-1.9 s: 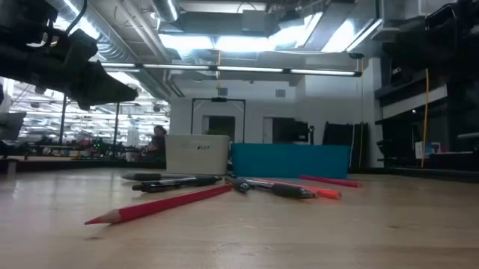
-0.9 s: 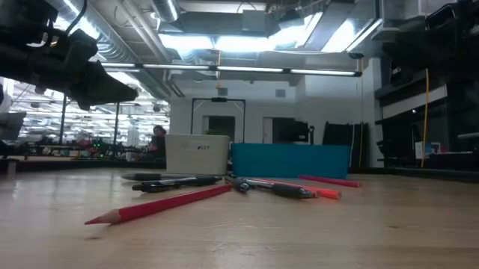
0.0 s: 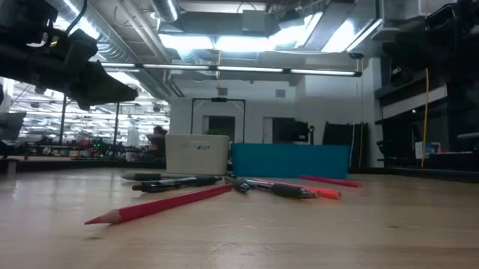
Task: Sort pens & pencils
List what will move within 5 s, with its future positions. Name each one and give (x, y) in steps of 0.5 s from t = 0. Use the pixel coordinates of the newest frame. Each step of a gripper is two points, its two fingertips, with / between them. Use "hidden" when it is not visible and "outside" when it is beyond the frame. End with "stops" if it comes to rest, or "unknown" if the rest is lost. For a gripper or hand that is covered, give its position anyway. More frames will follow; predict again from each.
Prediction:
robot's left gripper: (134, 99)/(135, 96) (134, 99)/(135, 96) (135, 98)/(136, 95) (139, 79)/(138, 76) (148, 69)/(146, 66) (200, 80)/(200, 79) (207, 74)/(206, 72) (206, 77)/(205, 76) (203, 88)/(202, 87) stops
robot's right gripper: (394, 39)/(382, 47) (394, 39)/(382, 46) (394, 38)/(382, 47) (393, 46)/(381, 54) (377, 68)/(368, 75) (362, 52)/(354, 59) (324, 54)/(317, 61) (288, 81)/(290, 87) (304, 101)/(311, 106) (316, 130)/(324, 133) (317, 131)/(332, 138)

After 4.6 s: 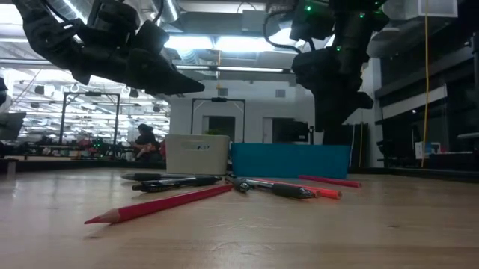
red pencil: (330, 181) (330, 181) (330, 181) (330, 181) (330, 181) (330, 181) (330, 181) (330, 181) (329, 181) (329, 181) (304, 156)
robot's right gripper: (318, 132)/(326, 136) (318, 133)/(334, 140) (319, 170)/(335, 172) (316, 183)/(332, 184) (315, 183)/(330, 183) (316, 184)/(330, 183) (316, 184)/(330, 183) (318, 184)/(329, 183) (322, 184)/(324, 184) (323, 184)/(325, 184) (296, 159)/(298, 160)

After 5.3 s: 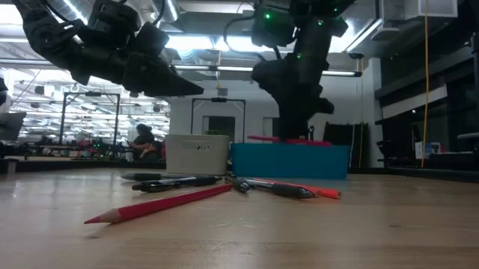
red pencil: (289, 140) (279, 129) (273, 118) (278, 93) (281, 83) (285, 80) (311, 107) (378, 202) (376, 235) (368, 245) (368, 244)
robot's right gripper: (283, 140)/(284, 141) (275, 132)/(276, 133) (268, 116)/(270, 117) (275, 93)/(277, 93) (278, 80)/(279, 80) (285, 78)/(286, 79) (291, 82)/(291, 83) (287, 87)/(288, 87) (308, 88)/(309, 91) (306, 106)/(308, 109) (322, 117)/(325, 119)

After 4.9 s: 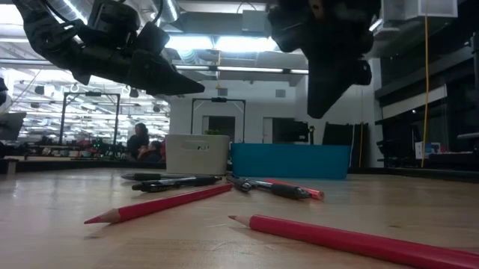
red pencil: (368, 244) (368, 244) (368, 244) (368, 244) (368, 244) (370, 239) (368, 222) (359, 204) (357, 199) stops
robot's left gripper: (203, 90)/(202, 89) (203, 90)/(202, 89) (199, 80)/(195, 79) (192, 72)/(186, 69) (192, 72)/(186, 69) (192, 72)/(186, 69) (192, 72)/(186, 69) (191, 73)/(186, 70) (190, 78)/(184, 75) (189, 78)/(184, 76) (188, 81)/(183, 78)
robot's right gripper: (314, 116)/(316, 118) (344, 112)/(347, 115) (375, 134)/(376, 136) (398, 77)/(398, 81) outside outside (368, 249)/(369, 249) (365, 206)/(366, 206) (327, 107)/(327, 108) (351, 116)/(345, 119) (377, 162)/(361, 157)

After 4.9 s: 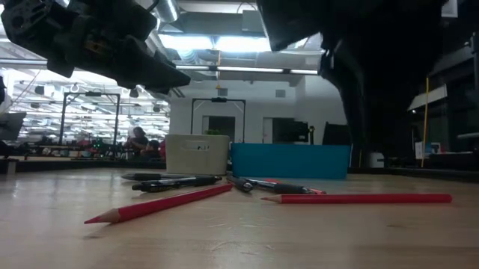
red pencil: (357, 199) (357, 199) (357, 199) (357, 199) (359, 199) (368, 201) (354, 196) (335, 179) (319, 120) (298, 81) (290, 85)
robot's left gripper: (188, 81)/(183, 78) (188, 81)/(183, 78) (188, 81)/(183, 78) (188, 81)/(183, 78) (188, 81)/(183, 78) (188, 81)/(183, 78) (188, 81)/(183, 78) (188, 81)/(183, 78) (186, 86)/(181, 83) (186, 86)/(181, 84) (185, 90)/(179, 88)
robot's right gripper: (376, 154)/(362, 150) (379, 180)/(361, 172) (359, 193)/(343, 184) (378, 223)/(358, 210) (375, 225)/(363, 218) (371, 224)/(364, 220) (367, 222)/(363, 220) (329, 187)/(326, 186) (318, 123)/(316, 124) (292, 79)/(292, 79) (285, 86)/(285, 85)

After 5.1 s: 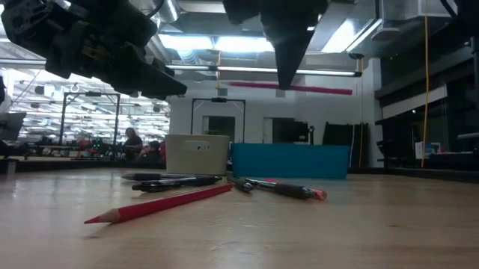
red pencil: (290, 87) (289, 103) (288, 113) hidden hidden hidden hidden hidden hidden hidden hidden
robot's left gripper: (185, 90)/(179, 88) (184, 92)/(178, 90) (181, 98)/(175, 96) (180, 100)/(174, 97) (181, 101)/(175, 98) (177, 109)/(172, 106) (178, 103)/(172, 101) (179, 105)/(173, 103) stops
robot's right gripper: (285, 91)/(285, 91) (285, 107)/(285, 107) (283, 113)/(283, 113) (274, 120)/(274, 120) (279, 120)/(280, 120) (271, 95)/(271, 95) (287, 105)/(287, 105) (300, 122)/(301, 123) (274, 128)/(276, 129) (289, 138)/(292, 139) (253, 131)/(255, 132)

